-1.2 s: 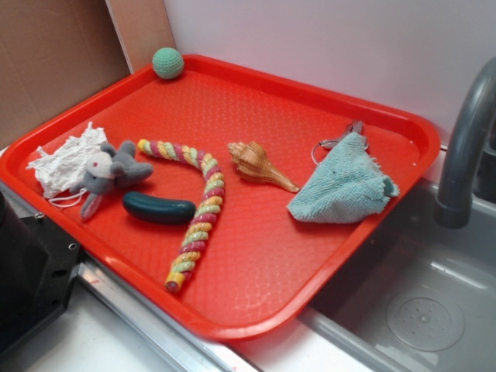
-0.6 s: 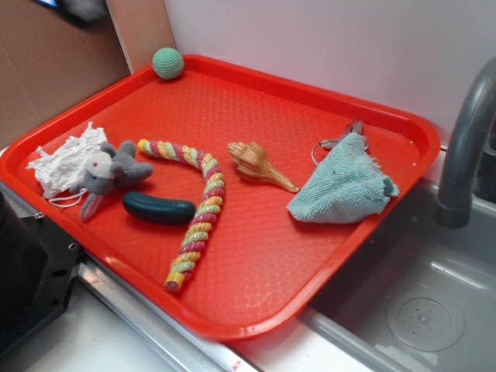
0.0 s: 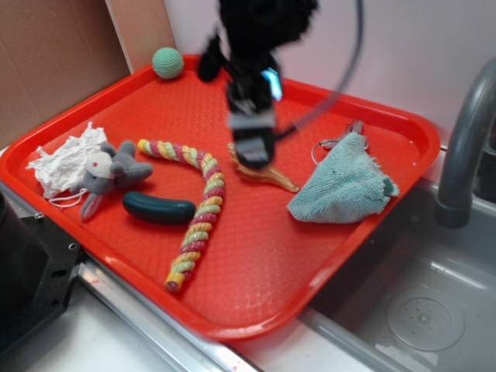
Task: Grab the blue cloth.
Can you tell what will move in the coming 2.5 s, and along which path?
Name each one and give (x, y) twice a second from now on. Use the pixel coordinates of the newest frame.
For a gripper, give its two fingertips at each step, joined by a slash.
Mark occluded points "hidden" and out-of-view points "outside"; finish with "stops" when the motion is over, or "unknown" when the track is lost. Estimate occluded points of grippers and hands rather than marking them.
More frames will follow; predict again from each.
light blue cloth: (343, 184) (343, 185) (338, 179) (327, 162) (284, 123) (213, 66)
robot's right gripper: (271, 103)/(267, 149) (354, 164)/(326, 216) (364, 185)/(343, 233) (348, 183)/(339, 210) (310, 138)/(309, 151) (173, 29)/(178, 37)

